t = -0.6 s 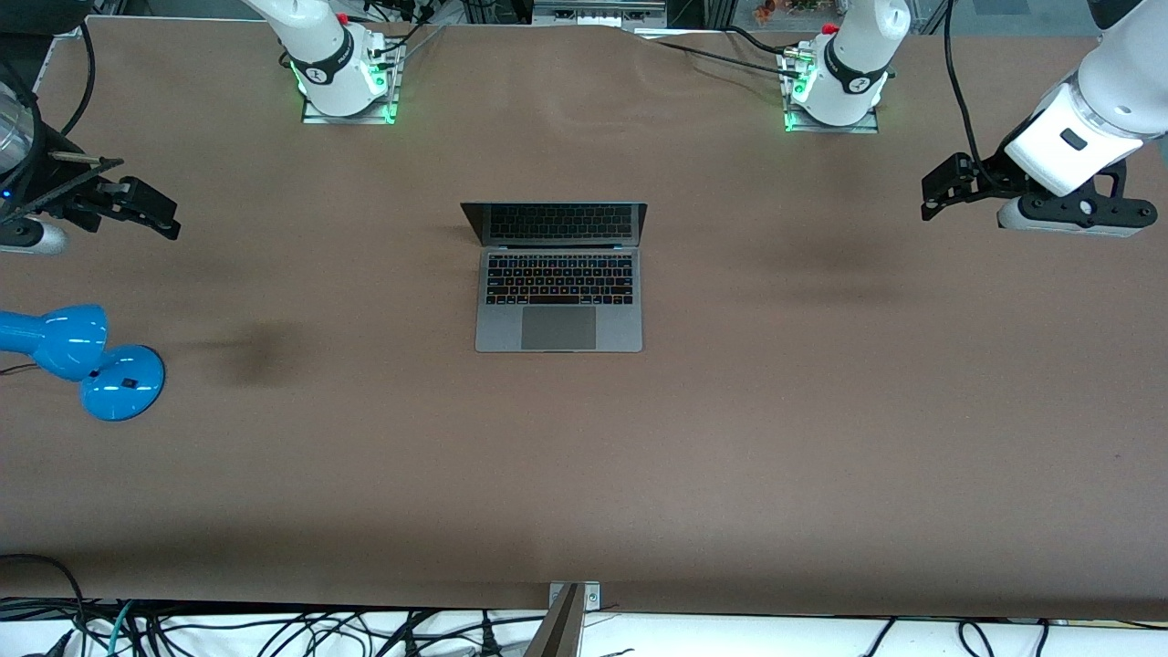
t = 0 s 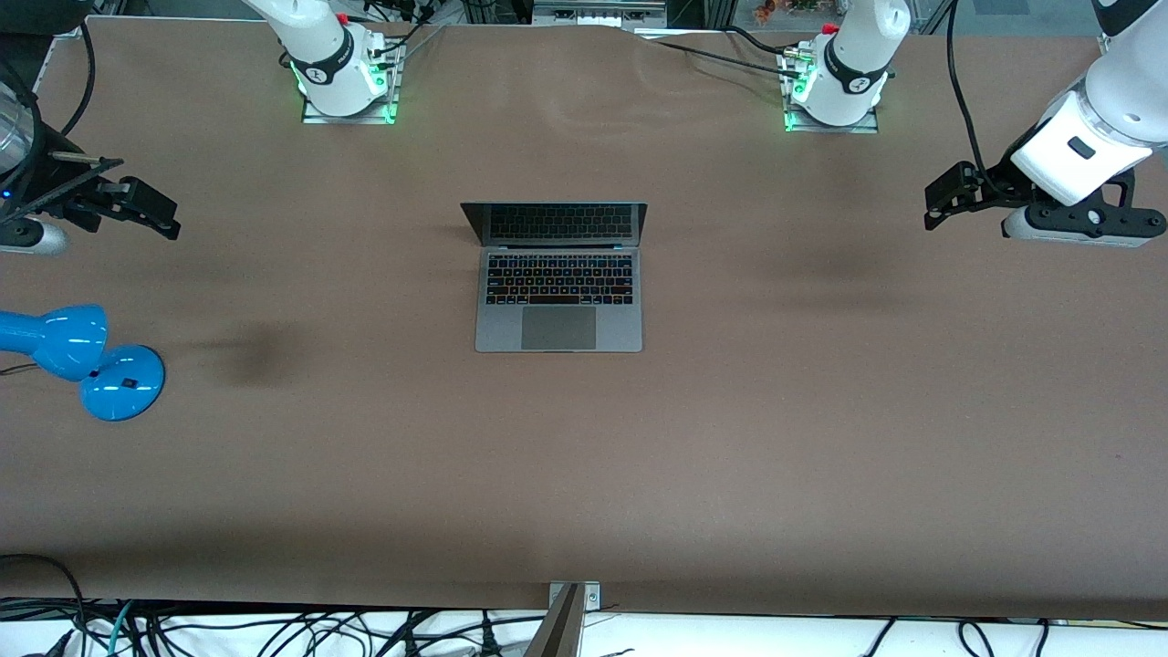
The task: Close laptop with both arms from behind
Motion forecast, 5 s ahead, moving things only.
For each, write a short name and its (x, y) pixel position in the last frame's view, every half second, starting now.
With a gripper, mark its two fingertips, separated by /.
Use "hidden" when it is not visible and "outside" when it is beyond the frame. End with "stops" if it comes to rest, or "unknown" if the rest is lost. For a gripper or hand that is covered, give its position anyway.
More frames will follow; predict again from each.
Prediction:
robot's left gripper: (929, 223)/(1000, 229) (926, 221)/(996, 226) (918, 214)/(988, 220) (895, 207)/(963, 212) (847, 198)/(913, 202) (780, 183)/(845, 185) (701, 160)/(763, 159) (635, 163)/(693, 157) (609, 180)/(645, 174) (618, 185)/(618, 185) (617, 199)/(617, 199)
robot's right gripper: (100, 226)/(173, 233) (100, 226)/(173, 233) (100, 226)/(173, 233) (100, 226)/(173, 233) (105, 224)/(178, 230) (189, 189)/(258, 182) (322, 166)/(383, 155) (430, 144)/(449, 142) (475, 152)/(475, 152) (477, 184)/(478, 184) (478, 209)/(478, 209)

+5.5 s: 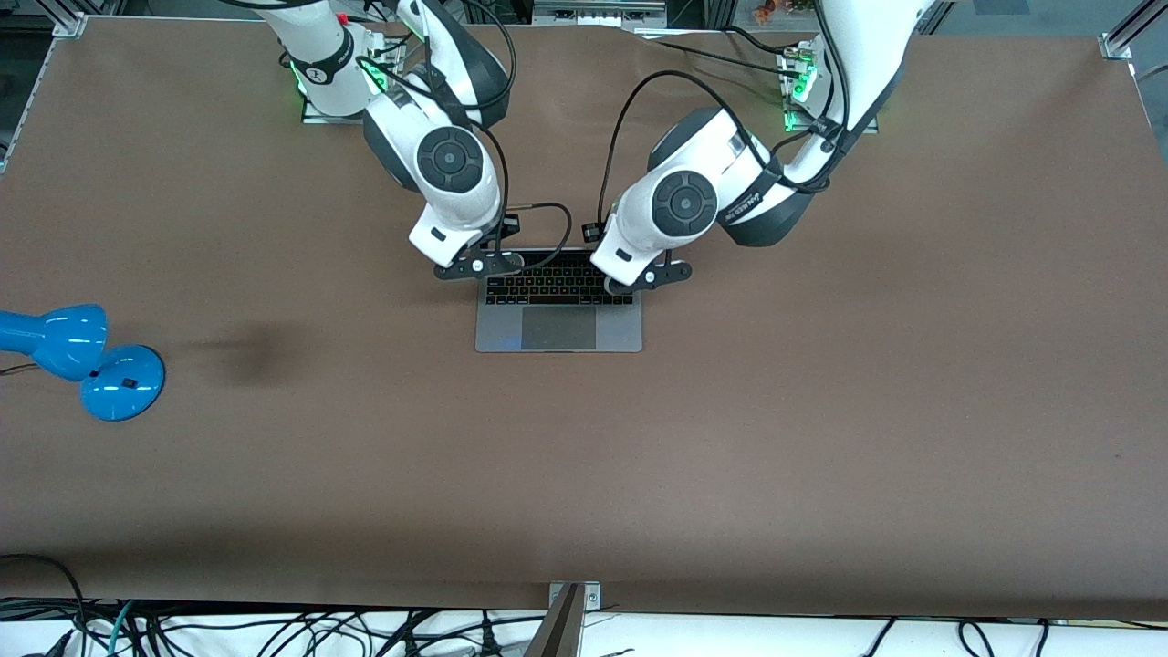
robot's left gripper: (610, 231)/(611, 231) (611, 261)/(611, 261) (615, 289)/(616, 289) (616, 304)/(617, 303) (617, 308)/(617, 308) (609, 321)/(636, 314) (656, 278)/(712, 267) (783, 243)/(849, 241) (939, 217)/(1009, 220) stops
robot's right gripper: (481, 243)/(482, 243) (480, 276)/(480, 276) (481, 316)/(482, 316) (484, 337)/(485, 337) (487, 345)/(489, 344) (424, 354)/(464, 354) (320, 338)/(379, 343) (187, 320)/(255, 325) (69, 252)/(146, 256) (73, 227)/(147, 232) (76, 224)/(150, 229)

